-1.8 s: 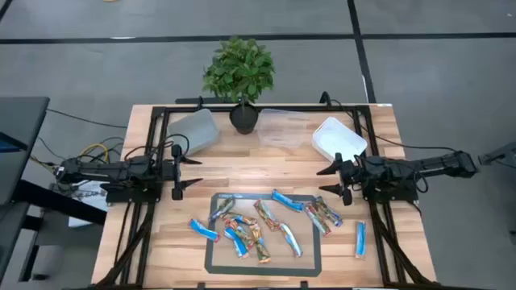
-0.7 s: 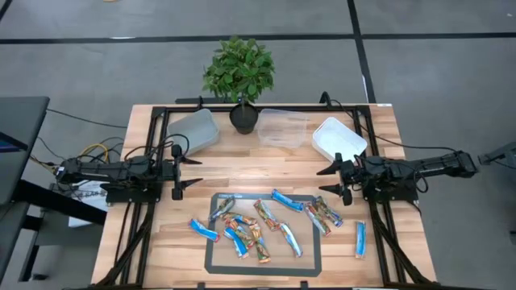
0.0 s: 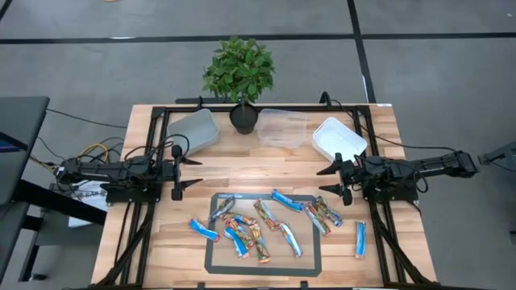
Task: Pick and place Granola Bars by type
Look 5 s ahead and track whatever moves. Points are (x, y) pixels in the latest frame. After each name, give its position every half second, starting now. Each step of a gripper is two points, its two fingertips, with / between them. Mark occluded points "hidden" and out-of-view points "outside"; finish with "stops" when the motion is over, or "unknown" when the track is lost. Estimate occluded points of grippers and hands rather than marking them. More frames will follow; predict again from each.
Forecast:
robot's left gripper: (203, 165)/(203, 179) (208, 168)/(208, 182) (225, 193)/(221, 207) (217, 201)/(217, 214) (212, 208)/(213, 222) (217, 210)/(217, 223) (216, 207)/(217, 215) (220, 205)/(220, 207) (215, 163)/(216, 165) (186, 135)/(188, 137) (191, 133)/(194, 136)

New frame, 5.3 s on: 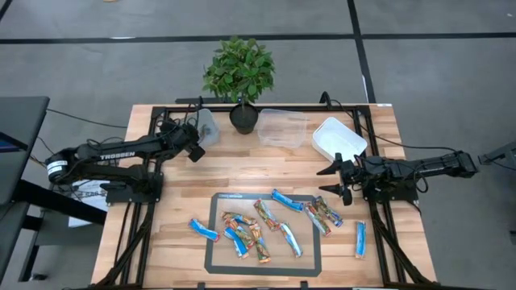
blue granola bar: (204, 230) (204, 230) (204, 230) (204, 230) (206, 230) (208, 230) (223, 223) (251, 182) (272, 147) (282, 126) (285, 126)
robot's left gripper: (188, 131)/(195, 138) (211, 148)/(215, 158) (213, 205)/(209, 217) (206, 226)/(201, 237) (208, 227)/(204, 237) (209, 232)/(208, 234) (230, 222)/(229, 224) (255, 169)/(255, 171) (281, 143)/(281, 145) (281, 115)/(281, 117) (286, 120)/(286, 126)

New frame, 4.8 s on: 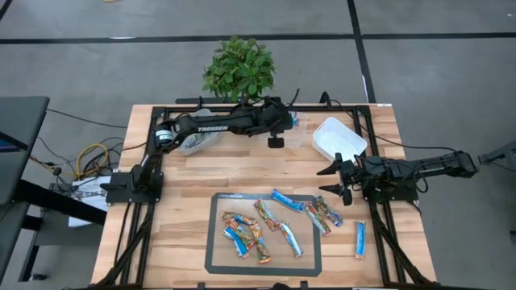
blue granola bar: (284, 125) (286, 127) (288, 134) (289, 146) (290, 159) (290, 167) (290, 168) (290, 168) (290, 152) (290, 136) (287, 124)
robot's left gripper: (284, 119)/(285, 122) (286, 115)/(287, 125) (286, 116)/(287, 128) (290, 115)/(292, 127) (290, 132)/(289, 144) (291, 165)/(287, 177) (291, 161)/(288, 172) (288, 164)/(287, 170) (287, 166)/(286, 168) (292, 140)/(292, 141) (283, 120)/(283, 121)

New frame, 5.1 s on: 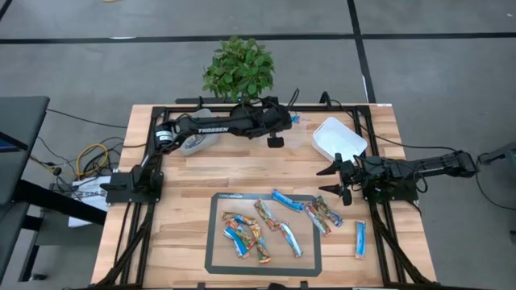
blue granola bar: (285, 122) (284, 135) stops
red-tipped multicolored granola bar: (266, 214) (266, 214) (266, 214) (266, 214) (266, 214) (266, 214) (266, 214) (266, 214) (268, 210) (275, 188) (282, 166)
robot's left gripper: (282, 118)/(282, 119) (283, 127)/(283, 130) (282, 120)/(283, 132) (290, 141)/(290, 152) (282, 174)/(280, 184) (263, 194)/(259, 204) (265, 206)/(258, 214) (271, 213)/(264, 221) (272, 213)/(265, 221) (269, 216)/(268, 217) (286, 172)/(286, 173)

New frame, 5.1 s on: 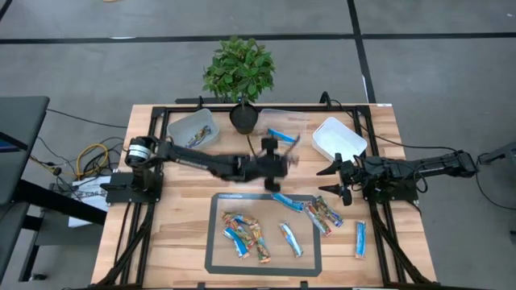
red-tipped multicolored granola bar: (284, 161) (285, 138) (283, 131) stops
blue granola bar: (287, 201) (287, 201) (287, 201) (287, 201) (287, 201) (287, 201) (287, 201) (287, 201) (288, 201) (283, 188) (274, 166)
robot's left gripper: (287, 157)/(288, 158) (288, 134)/(288, 135) (286, 124)/(287, 131) (292, 145)/(293, 159) (288, 202)/(284, 215) (291, 202)/(288, 214) (286, 194)/(283, 205) (286, 190)/(284, 202) (285, 196)/(283, 202) (291, 189)/(291, 190) (269, 166)/(270, 168)

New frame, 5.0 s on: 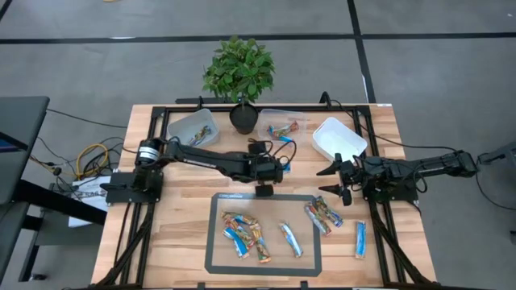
blue granola bar: (274, 166) (249, 151) (224, 136) hidden hidden hidden hidden (202, 139) stops
robot's left gripper: (269, 166)/(270, 168) (244, 149)/(245, 150) (215, 135)/(216, 137) (198, 126)/(200, 127) (197, 135)/(199, 137) (198, 130)/(205, 137) (231, 165)/(230, 177) (243, 203)/(239, 214) (244, 216)/(238, 228) (240, 221)/(233, 231) (240, 222)/(233, 232)

